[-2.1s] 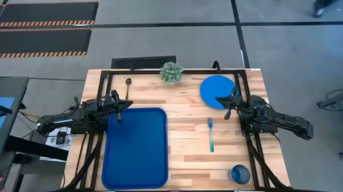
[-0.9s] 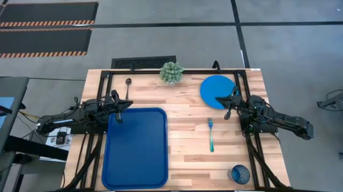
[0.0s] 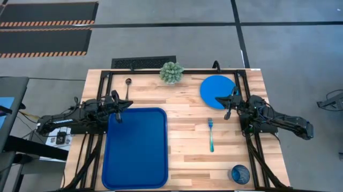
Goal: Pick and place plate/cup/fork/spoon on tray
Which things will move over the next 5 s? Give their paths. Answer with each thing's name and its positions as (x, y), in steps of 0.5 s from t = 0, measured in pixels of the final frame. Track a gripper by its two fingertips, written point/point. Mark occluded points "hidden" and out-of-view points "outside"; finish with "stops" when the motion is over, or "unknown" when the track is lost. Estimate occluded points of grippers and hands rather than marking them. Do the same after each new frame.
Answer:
blue rectangular tray: (136, 148) (136, 148) (136, 148) (136, 148) (136, 148) (136, 148) (136, 149) (156, 142) (161, 134) (163, 121) (163, 119)
robot's left gripper: (133, 102)/(133, 102) (136, 112)/(136, 112) (137, 116)/(137, 116) (138, 109)/(138, 111) (142, 104)/(142, 109) (141, 109)/(141, 112) (140, 111)/(140, 112) (145, 106)/(145, 106) (142, 104)/(142, 104) (132, 103)/(132, 103) (131, 106)/(131, 106)

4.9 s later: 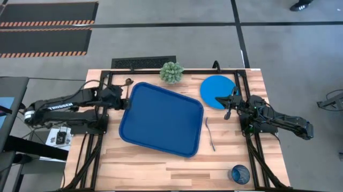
blue rectangular tray: (162, 119) (166, 120) (166, 124) stops
robot's left gripper: (130, 106)/(131, 106) (132, 113)/(132, 113) (130, 120)/(130, 120) (133, 122)/(134, 122) (130, 124)/(131, 123) (129, 125)/(131, 125) (129, 124)/(132, 124) (139, 130)/(139, 130) (139, 140)/(139, 140) (133, 139)/(133, 139) (143, 125)/(143, 125)

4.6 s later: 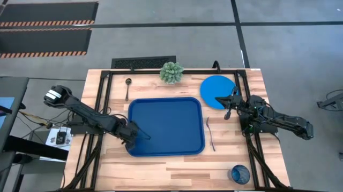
robot's left gripper: (132, 137)/(132, 137) (148, 125)/(148, 125) (152, 124)/(152, 124) (154, 122)/(154, 122) (156, 120)/(156, 120) (152, 120)/(152, 120) (152, 115)/(152, 115) (152, 110)/(152, 110) stops
robot's right gripper: (215, 98)/(216, 97) (215, 98)/(216, 97) (215, 98)/(216, 97) (215, 98)/(216, 97) (215, 98)/(216, 97) (215, 98)/(216, 97) (216, 97)/(217, 96) (213, 105)/(213, 105) (210, 129)/(210, 129) (219, 158)/(220, 156) (232, 185)/(239, 180)

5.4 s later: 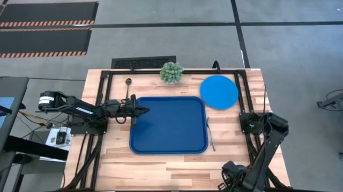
robot's right gripper: (232, 182)/(239, 178) (231, 176)/(233, 175) (216, 149)/(216, 148) (193, 111)/(193, 110) (194, 111)/(194, 110) (196, 109)/(196, 108) (196, 108)/(196, 106) (196, 108)/(196, 103) (193, 107)/(193, 100) (202, 113)/(203, 109) (210, 138)/(212, 135)

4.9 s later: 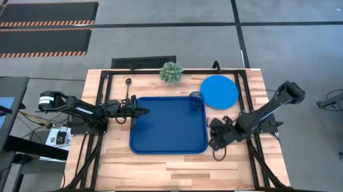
blue rectangular tray: (168, 125) (168, 125) (165, 125) (158, 125) stops
translucent blue cup: (196, 101) (196, 101) (194, 101) (186, 103) stops
iridescent metal fork: (211, 134) (211, 134) (211, 135) hidden hidden (158, 111) (154, 115) (154, 116) (154, 116) (151, 118) (147, 121)
robot's left gripper: (150, 111)/(150, 111) (150, 111)/(150, 111) (150, 111)/(150, 111) (150, 111)/(150, 111) (153, 117)/(153, 118) (157, 112)/(157, 118) (155, 114)/(154, 120) (154, 118)/(154, 119) (156, 116)/(156, 116) (152, 116)/(152, 116) (149, 125)/(149, 125)
robot's right gripper: (210, 135)/(211, 133) (210, 139)/(215, 136) (214, 140)/(214, 139) (221, 131)/(221, 131) (197, 117)/(197, 117) (167, 113)/(167, 113) (160, 118)/(160, 118) (160, 120)/(160, 119) (167, 117)/(169, 112) (184, 118)/(184, 118) (184, 122)/(184, 121)

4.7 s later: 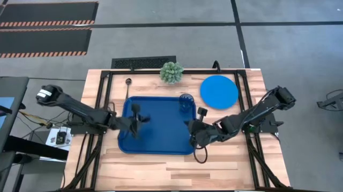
blue rectangular tray: (158, 125) (157, 125) (156, 125) (158, 125) (160, 125) (163, 125) (168, 125) (171, 126) stops
translucent blue cup: (186, 103) (185, 102) (184, 102) (185, 102) (187, 102) (189, 102) (193, 102) (198, 103) stops
iridescent metal fork: (148, 119) (146, 122) (145, 124) (147, 125) (150, 127) (154, 128) (159, 128) (163, 129) stops
robot's left gripper: (150, 119)/(150, 119) (148, 127)/(148, 127) (147, 127)/(147, 129) (144, 128)/(143, 130) (142, 133)/(142, 133) (141, 133)/(141, 133) (139, 134)/(139, 134) (144, 135)/(144, 135) (157, 131)/(156, 134) (165, 127)/(162, 131) (163, 125)/(161, 127)
robot's right gripper: (184, 121)/(184, 121) (184, 122)/(184, 122) (184, 126)/(184, 125) (185, 129)/(185, 129) (187, 132)/(187, 132) (195, 132)/(195, 131) (202, 132)/(202, 132) (198, 136)/(198, 136) (196, 141)/(196, 141) (200, 145)/(200, 145) (201, 145)/(201, 145)

